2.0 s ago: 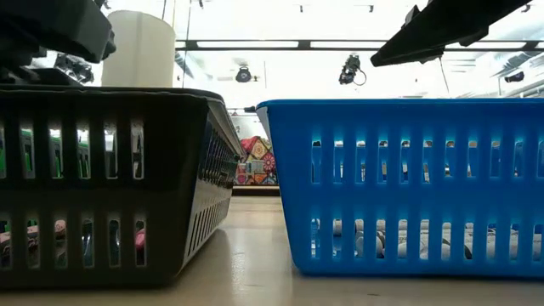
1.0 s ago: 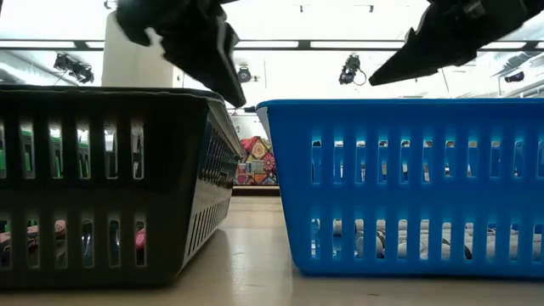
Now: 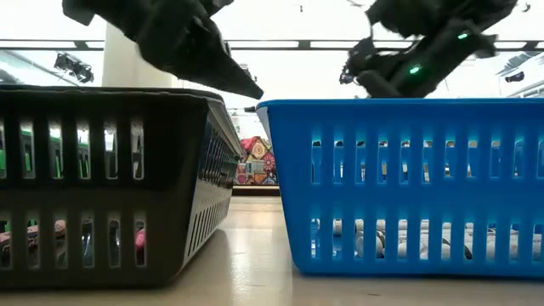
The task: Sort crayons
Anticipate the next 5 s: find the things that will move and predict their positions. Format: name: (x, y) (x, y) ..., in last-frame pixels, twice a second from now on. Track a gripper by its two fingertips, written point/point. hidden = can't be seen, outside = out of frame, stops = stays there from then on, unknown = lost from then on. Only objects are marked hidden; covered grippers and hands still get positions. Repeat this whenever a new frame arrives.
robot's left gripper: (262, 97)/(261, 96) (254, 120)/(254, 121) (245, 120)/(243, 121) (218, 131)/(213, 133) (228, 124)/(224, 124) (247, 103)/(242, 96) (265, 72)/(262, 60) (265, 72)/(260, 62) (266, 68)/(262, 59) (261, 80)/(260, 74) (253, 100)/(258, 98)
robot's right gripper: (337, 146)/(342, 146) (346, 184)/(352, 182) (362, 203)/(367, 200) (354, 205)/(355, 205) (312, 141)/(312, 142) (336, 75)/(333, 81) (503, 51)/(494, 64) outside (542, 109)/(521, 128) (409, 159)/(407, 161) (382, 180)/(383, 179)

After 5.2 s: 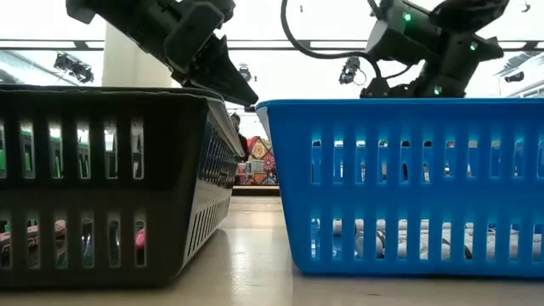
robot's left gripper: (252, 103)/(257, 100) (252, 103)/(257, 100) (252, 98)/(255, 93) (253, 97)/(256, 92) (251, 99)/(255, 94) (251, 99)/(255, 94) (265, 44)/(266, 31) outside outside outside outside
robot's right gripper: (385, 191)/(386, 189) (389, 203)/(388, 200) (389, 207)/(388, 206) (365, 185)/(364, 186) (397, 121)/(394, 127) outside outside (435, 152)/(437, 156) (415, 202)/(417, 199) (401, 203)/(404, 202) (381, 198)/(381, 198)

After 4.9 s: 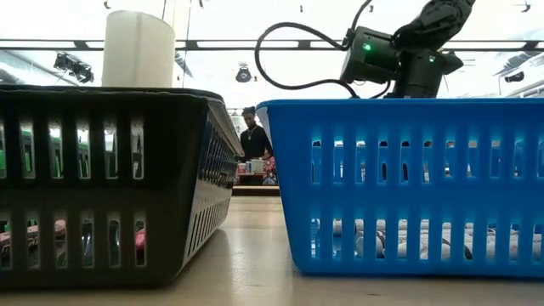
robot's right gripper: (381, 198)/(382, 199) (381, 191)/(382, 192) (393, 190)/(395, 190) (415, 207)/(417, 206) (414, 206)/(414, 206) (441, 125)/(440, 128) outside outside (473, 181)/(473, 179) (532, 203)/(530, 198) (538, 216)/(538, 213)

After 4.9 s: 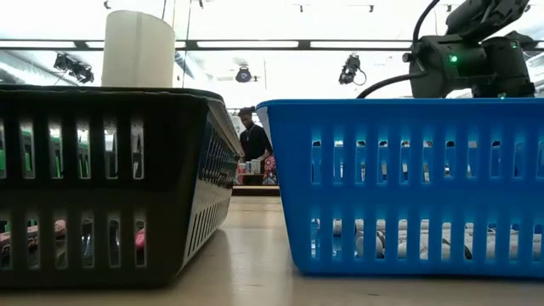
pink crayon: hidden hidden hidden (354, 47) (349, 31) (344, 19) (342, 15) (339, 12) (340, 25) (330, 45) (246, 49)
robot's left gripper: outside outside (265, 44)/(259, 33) (307, 36)/(311, 21) (321, 23)/(327, 0) (332, 13)/outside outside outside (340, 5)/(341, 4) (338, 32)/(338, 30) (284, 25)/(284, 22)
robot's right gripper: (537, 215)/(536, 211) (534, 213)/(534, 212) (466, 163)/(466, 164) (381, 93)/(380, 95) (356, 53)/(355, 56) (351, 43)/(350, 45) (346, 39)/(345, 41) (345, 38)/(345, 40) (346, 35)/(345, 41) (366, 53)/(362, 63) (384, 75)/(379, 84)

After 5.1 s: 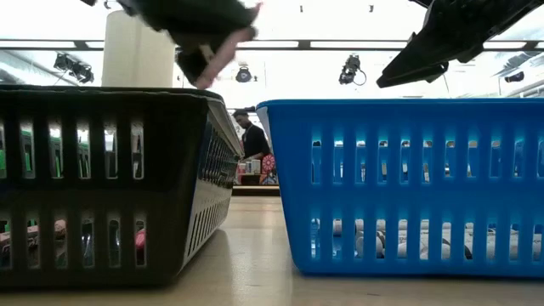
pink crayon: (226, 49) (140, 44) (136, 130) (132, 216) (131, 250) stops
robot's left gripper: (255, 28)/(254, 24) (156, 44)/(140, 40) (157, 116)/(128, 122) (177, 86)/(152, 94) (204, 62)/(162, 73) (216, 63)/(174, 76) (219, 63)/(180, 77) (227, 59)/(192, 66) (245, 50)/(218, 50) (251, 52)/(228, 53) (252, 57)/(230, 55)
robot's right gripper: (384, 76)/(379, 84) (380, 79)/(375, 86) (382, 81)/(378, 88) (399, 115)/(397, 119) (427, 182)/(428, 179) (435, 197)/(437, 193) (441, 209)/(443, 207) (444, 210)/(445, 209) (438, 189)/(438, 189) (432, 133)/(431, 136) outside/(538, 77)

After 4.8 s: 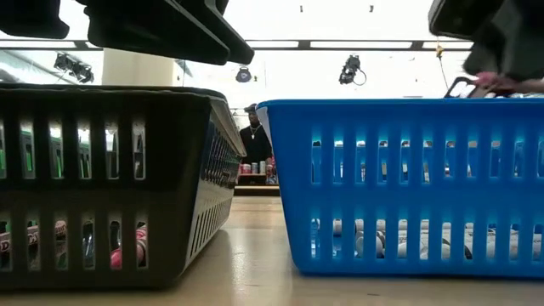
reddish pink crayon: (520, 84) (448, 35) hidden (351, 3) (346, 4) (340, 16) (334, 30) (315, 39) (219, 30) (154, 24) (104, 75)
robot's left gripper: (251, 54)/(227, 54) (265, 70)/(255, 60) (316, 18)/outside outside (339, 14)/outside (355, 19)/(362, 6) (358, 26)/(359, 25) (351, 63)/(352, 61) (251, 23)/(246, 18) (179, 45)/(169, 44) (156, 155)/(136, 163)
robot's right gripper: (510, 82)/(504, 89) (430, 36)/(426, 41) outside outside outside outside outside/(324, 0) (343, 10)/(340, 25) (389, 81)/(382, 92) (391, 90)/(385, 98) (393, 90)/(387, 98)

